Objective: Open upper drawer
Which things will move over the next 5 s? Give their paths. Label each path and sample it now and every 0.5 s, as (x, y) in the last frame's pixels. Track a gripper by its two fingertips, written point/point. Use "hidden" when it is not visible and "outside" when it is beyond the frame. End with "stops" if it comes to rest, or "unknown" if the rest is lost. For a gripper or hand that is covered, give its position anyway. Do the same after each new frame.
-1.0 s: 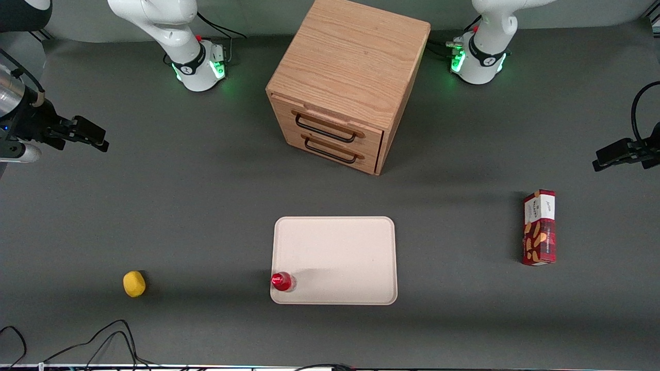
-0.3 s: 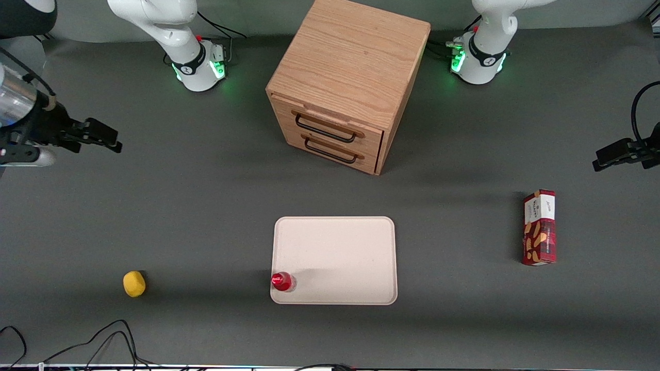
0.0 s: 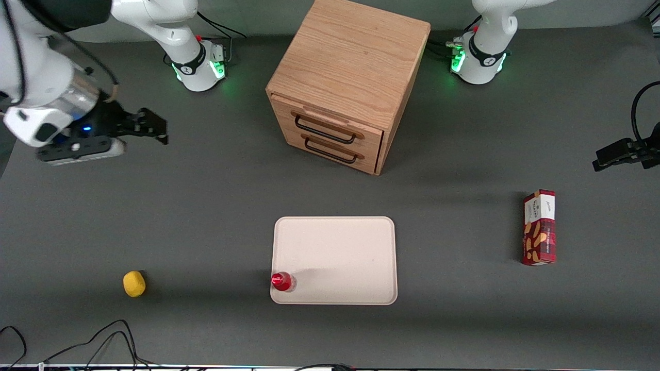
wooden upper drawer with black handle: (348, 81) (345, 85) (345, 85) (345, 85) (345, 85) (345, 85) (345, 85) (345, 85) (344, 89) (340, 98) (335, 109)
gripper: (127, 148)/(166, 141) (223, 132)/(257, 114) (277, 133)/(303, 104) (297, 152)/(314, 119) (305, 153)/(318, 120) (307, 161)/(318, 130) (310, 163)/(321, 133) (314, 168)/(324, 138) (310, 173)/(320, 143) (304, 181)/(315, 151) (301, 193)/(312, 162)

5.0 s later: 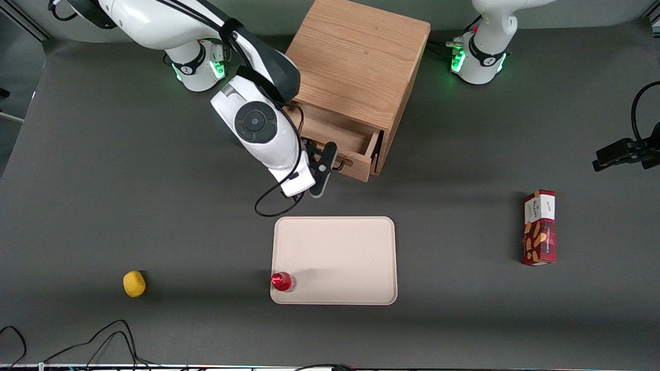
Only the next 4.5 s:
wooden upper drawer with black handle: (335, 109) (331, 120) (325, 134) (320, 147) (315, 157) stops
gripper: (301, 193)/(312, 162) (292, 203)/(304, 173) (283, 219)/(298, 188) (276, 230)/(291, 199) (269, 243)/(285, 212) (269, 245)/(285, 214) (260, 249)/(279, 216) (193, 242)/(225, 208) (84, 186)/(126, 167) (67, 148)/(106, 148)

